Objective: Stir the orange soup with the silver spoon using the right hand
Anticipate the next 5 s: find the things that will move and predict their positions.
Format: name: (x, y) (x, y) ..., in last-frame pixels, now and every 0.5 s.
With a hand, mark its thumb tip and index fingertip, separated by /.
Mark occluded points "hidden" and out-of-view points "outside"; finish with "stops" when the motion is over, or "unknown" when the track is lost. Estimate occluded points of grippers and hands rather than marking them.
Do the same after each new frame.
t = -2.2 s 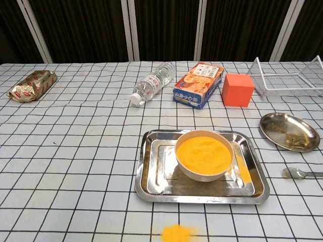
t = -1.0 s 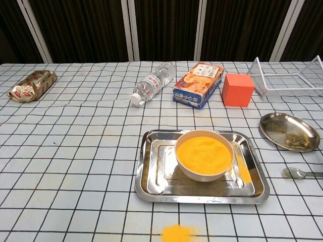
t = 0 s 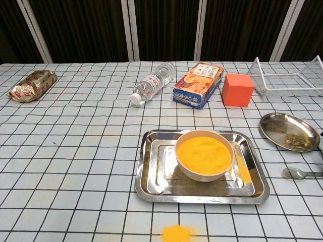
silver spoon: (314, 174) (314, 174) (314, 174) (313, 170) (313, 162) (310, 135) (256, 143) (223, 141) (224, 143) (222, 151) (222, 151)
right robot hand: outside outside outside outside outside outside (278, 144)/(276, 138) (244, 141)/(242, 135) (246, 141)/(241, 130) (251, 142)/(235, 113) (259, 136)/(239, 118)

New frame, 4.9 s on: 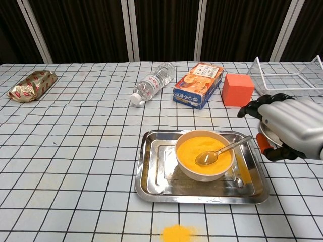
silver spoon: (222, 151) (223, 152) (225, 154) (227, 157) stops
right robot hand: (259, 136)/(240, 115) (257, 139)/(240, 134) (258, 141)/(246, 151) (265, 143)/(251, 153) (263, 152)/(251, 154) (258, 161)/(248, 150) (254, 166)/(246, 152) (253, 166)/(247, 156) (252, 166)/(248, 156) (250, 165)/(246, 156) (248, 164)/(244, 156)

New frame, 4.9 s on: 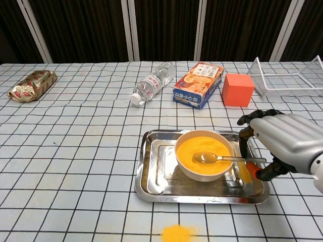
silver spoon: (228, 159) (228, 159) (227, 158) (228, 159) (228, 159) (226, 142) (229, 137) (227, 136) (232, 132) (239, 129) (234, 136)
right robot hand: (248, 164)/(244, 156) (248, 163)/(244, 156) (249, 161)/(245, 154) (249, 161)/(246, 155) (249, 159)/(246, 153) (246, 140)/(243, 134) (247, 135)/(244, 129) (244, 131)/(241, 125) (249, 126)/(245, 120) (255, 122)/(251, 116) (248, 131)/(244, 125)

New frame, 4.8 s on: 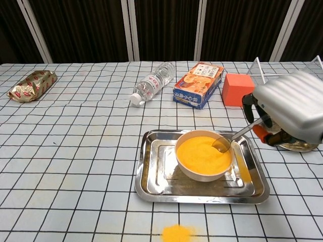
silver spoon: (240, 134) (227, 141) (233, 134) (237, 130) (232, 138) (225, 140) (222, 137) (223, 133) (224, 132) (230, 138) (221, 139)
right robot hand: (255, 127)/(251, 122) (237, 137)/(233, 131) (244, 126)/(240, 121) (248, 120)/(244, 115) (243, 130)/(241, 126) (232, 132)/(229, 130) (228, 129)/(225, 126) (227, 124)/(224, 122) (228, 120)/(225, 119) (234, 128)/(231, 127) (222, 125)/(218, 126)

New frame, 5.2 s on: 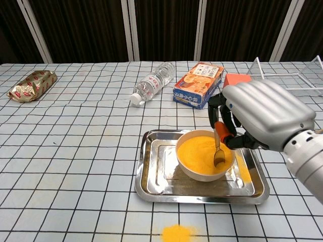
silver spoon: (218, 139) (208, 143) (214, 140) (217, 135) (214, 135) (220, 130) (217, 135) (206, 130) (201, 126) (220, 132) (214, 133)
right robot hand: (218, 124)/(213, 126) (207, 114)/(203, 129) (208, 101)/(205, 123) (212, 95)/(208, 116) (210, 95)/(206, 116) (220, 91)/(213, 112) (219, 97)/(211, 116) (207, 93)/(201, 112) (203, 88)/(196, 108) (222, 95)/(215, 115) (216, 97)/(209, 116)

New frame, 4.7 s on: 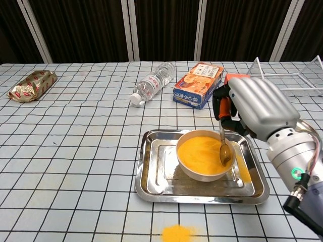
silver spoon: (223, 135) (209, 132) (199, 127) (201, 118) (197, 125) (205, 128) (215, 130) (213, 123) (206, 116) (208, 124) (217, 130)
right robot hand: (225, 99)/(218, 118) (211, 96)/(204, 115) (201, 91)/(194, 110) (204, 81)/(197, 101) (199, 88)/(192, 108) (208, 93)/(201, 111) (219, 94)/(211, 113) (217, 87)/(210, 106) (211, 80)/(203, 99) (214, 89)/(206, 107) (223, 95)/(215, 113)

